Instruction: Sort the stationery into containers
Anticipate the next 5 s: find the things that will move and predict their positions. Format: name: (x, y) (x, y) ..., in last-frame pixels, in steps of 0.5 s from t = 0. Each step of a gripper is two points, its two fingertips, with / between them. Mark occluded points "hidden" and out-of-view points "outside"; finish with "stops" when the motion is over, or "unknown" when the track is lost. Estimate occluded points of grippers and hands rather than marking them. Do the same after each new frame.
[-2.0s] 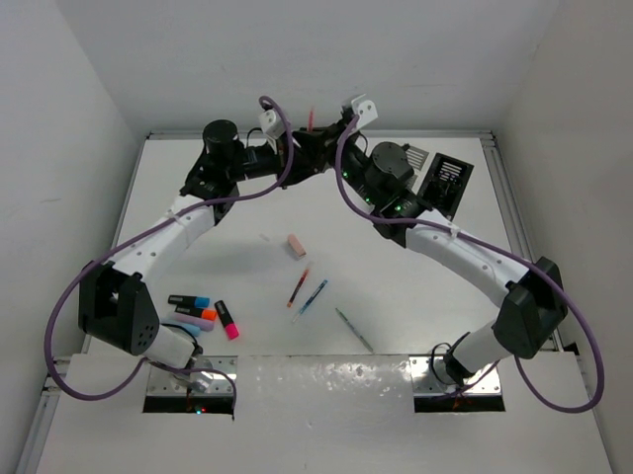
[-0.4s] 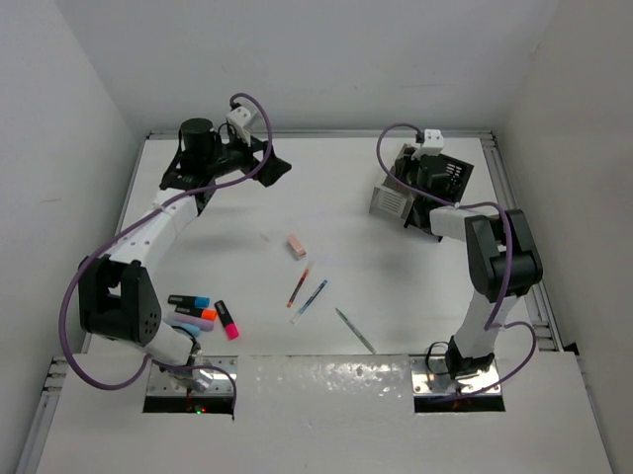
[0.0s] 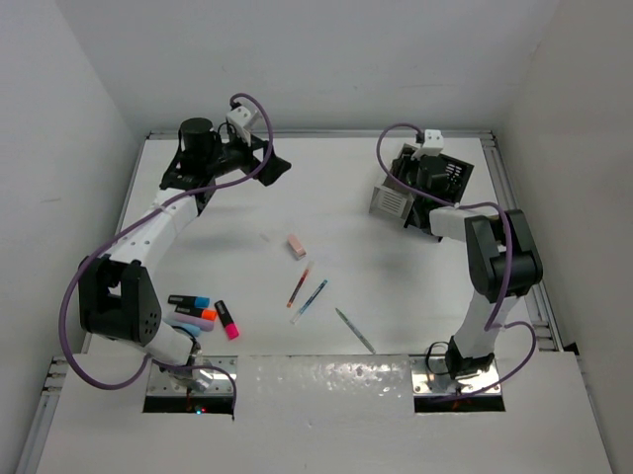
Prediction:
green pen: (355, 331) (355, 331) (355, 331) (355, 331) (355, 331) (355, 331) (355, 331) (355, 331) (355, 330) (342, 288) (330, 247)
robot's left gripper: (266, 143)/(290, 164) (266, 143)/(290, 164) (254, 166)/(271, 175) (239, 196)/(259, 214) (261, 217)/(258, 236) (266, 235)/(260, 250) (268, 239)/(266, 247) (269, 234)/(269, 236) (236, 150)/(238, 151) (214, 138)/(216, 137) (208, 126)/(209, 126)
robot's right gripper: (396, 161)/(405, 161) (394, 145)/(414, 145) (338, 199)/(355, 194) (329, 251)/(351, 244) (353, 270)/(376, 263) (362, 275)/(385, 268) (365, 272)/(389, 266) (369, 285)/(389, 275) (353, 319)/(367, 304) (345, 327)/(354, 317) (349, 304)/(349, 303)

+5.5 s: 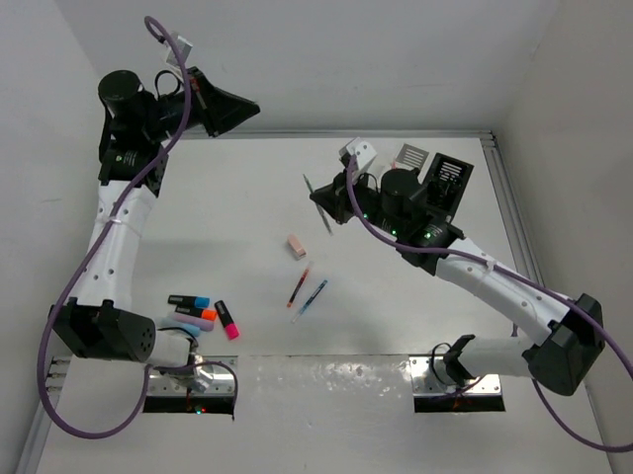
green pen: (318, 204) (310, 183) (307, 178) (307, 170) (304, 171) (301, 172) (301, 172) (301, 172) (302, 172) (303, 173) (307, 176)
clear pen cap: (257, 106) (301, 118) (301, 119) (301, 128) (300, 126) (299, 125) (299, 127) stops
robot's left gripper: (256, 104)/(257, 105) (301, 115)/(301, 116) (301, 118)/(302, 119) (300, 126)/(301, 127) (299, 123)/(300, 124) (298, 121)/(299, 122) (298, 125)/(299, 126) (299, 126)/(300, 127) (300, 127)/(301, 128) stops
robot's right gripper: (313, 193)/(313, 192) (308, 170)/(309, 169) (307, 164)/(308, 163) (306, 157)/(307, 156) (304, 158)/(304, 158) (301, 160)/(301, 159) (301, 160)/(301, 159) (300, 160)/(301, 159) (301, 159)/(302, 159) (302, 160)/(302, 159) (307, 163)/(308, 163)

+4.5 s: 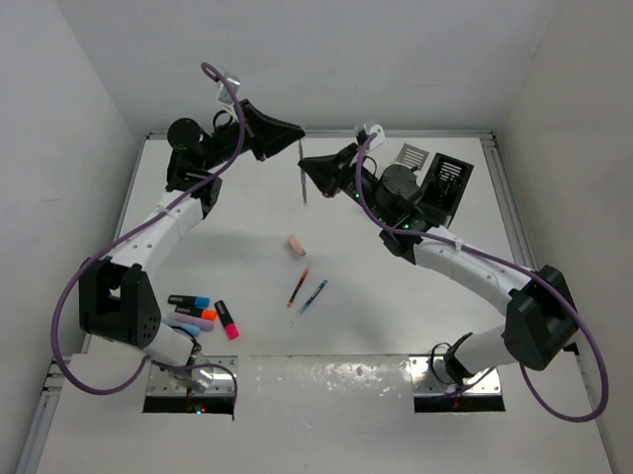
green pen: (303, 173) (308, 176) (308, 175) (308, 173) (309, 167) (307, 162) (305, 160) (303, 162) (305, 159) (310, 152) (312, 148)
clear pen cap: (303, 130) (303, 129) (305, 129) (307, 131) (308, 131) (307, 132) (307, 135) (308, 139) (311, 135) (318, 127) (321, 123)
robot's left gripper: (303, 129)/(304, 130) (304, 128)/(304, 130) (305, 129)/(305, 130) (307, 129)/(308, 130) (308, 131)/(309, 132) (309, 131)/(310, 132) (309, 138)/(310, 139) (309, 140)/(310, 142) (308, 145)/(315, 162) (301, 146)/(308, 167) (316, 154)/(320, 165)
robot's right gripper: (302, 160)/(302, 159) (307, 163)/(308, 163) (307, 163)/(308, 162) (307, 161)/(308, 161) (309, 153)/(310, 152) (309, 145)/(309, 145) (306, 148)/(307, 147) (306, 150)/(307, 149) (317, 137)/(318, 136) (324, 130)/(325, 130) (314, 139)/(315, 139)

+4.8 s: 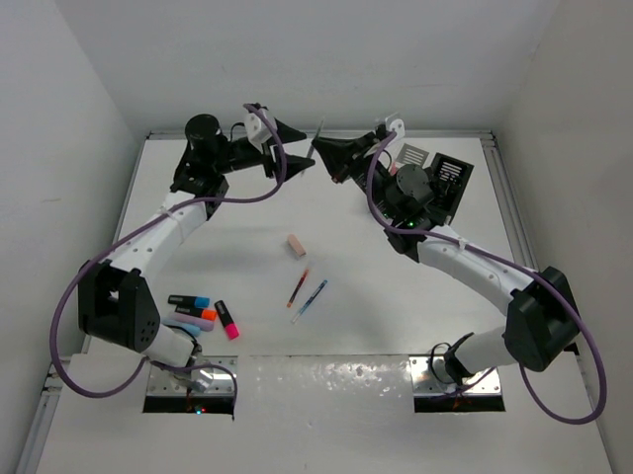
green pen: (313, 148) (311, 148) (310, 147) (310, 146) (312, 149) (314, 151) (315, 157) (315, 156) (312, 148) (312, 142) (340, 147)
clear pen cap: (321, 122) (320, 123) (318, 124) (317, 123) (318, 126) (319, 129) (322, 136) (323, 135) (318, 127) (312, 118) hidden
robot's left gripper: (308, 138)/(315, 161) (318, 158)/(319, 161) (318, 164)/(319, 166) (317, 164)/(319, 166) (318, 163)/(319, 166) (322, 169)/(322, 171) (322, 173)/(323, 176) (321, 173)/(322, 176) (321, 163)/(322, 166) stops
robot's right gripper: (316, 138)/(317, 138) (314, 139)/(315, 139) (314, 129)/(335, 117) (314, 106)/(325, 100) (313, 109)/(314, 108) (315, 121)/(316, 121) (321, 131)/(322, 130) (322, 128)/(323, 128) (305, 135)/(314, 129) (303, 148)/(312, 141) (301, 128)/(302, 127)

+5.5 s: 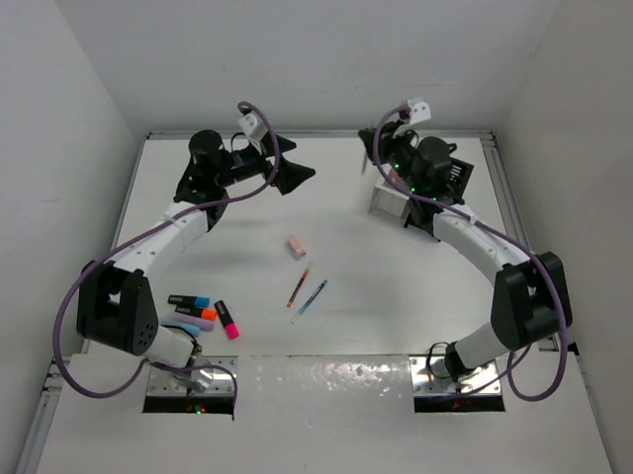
green pen: (367, 151) hidden hidden hidden hidden (393, 183) stops
pink eraser: (296, 246) (296, 246) (296, 246) (296, 246) (296, 246) (296, 246) (296, 246) (344, 174) (408, 100) hidden hidden
robot's left gripper: (296, 144)/(314, 169) (261, 161)/(289, 180) (256, 165)/(284, 184) (256, 164)/(285, 183) (228, 167)/(258, 174) (184, 193)/(216, 190) (180, 196)/(212, 192) (186, 203)/(216, 200) stops
robot's right gripper: (361, 130)/(364, 129) (396, 149)/(398, 149) (393, 170)/(400, 170) (389, 163)/(407, 161) (334, 179)/(349, 170) (280, 249)/(300, 228) (296, 251)/(301, 246) (307, 198)/(312, 194) (415, 129)/(422, 128) (411, 155)/(417, 154) (410, 162)/(421, 159)

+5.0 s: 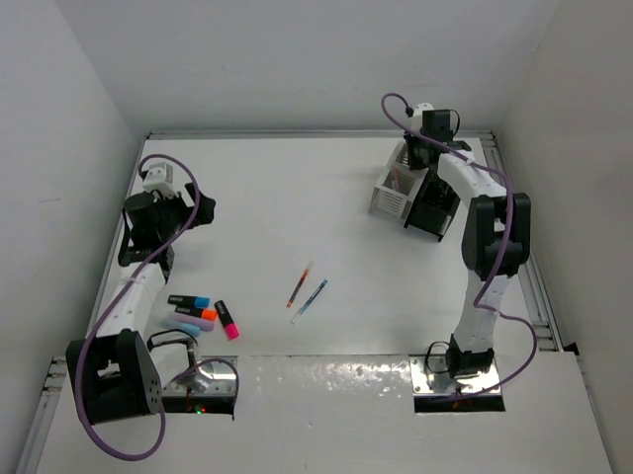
dark red pen: (300, 284) (300, 284) (300, 284) (299, 283) (299, 282) (298, 272) (291, 211) hidden hidden hidden hidden
robot's left gripper: (184, 204)/(213, 200) (184, 203)/(212, 200) (167, 193)/(201, 191) (152, 204)/(194, 204) (154, 211)/(197, 212) (152, 213)/(195, 213) (146, 214)/(188, 213) (147, 206)/(188, 206) (147, 204)/(189, 205) (148, 203)/(190, 205) (155, 199)/(198, 201)
robot's right gripper: (412, 162)/(419, 160) (402, 160)/(419, 156) (310, 217)/(341, 219) (302, 255)/(320, 259) (298, 270)/(312, 273) (299, 264)/(300, 265) (296, 177)/(297, 177) (396, 135)/(397, 135) (405, 153)/(406, 153) (389, 163)/(413, 162) (323, 232)/(348, 238)

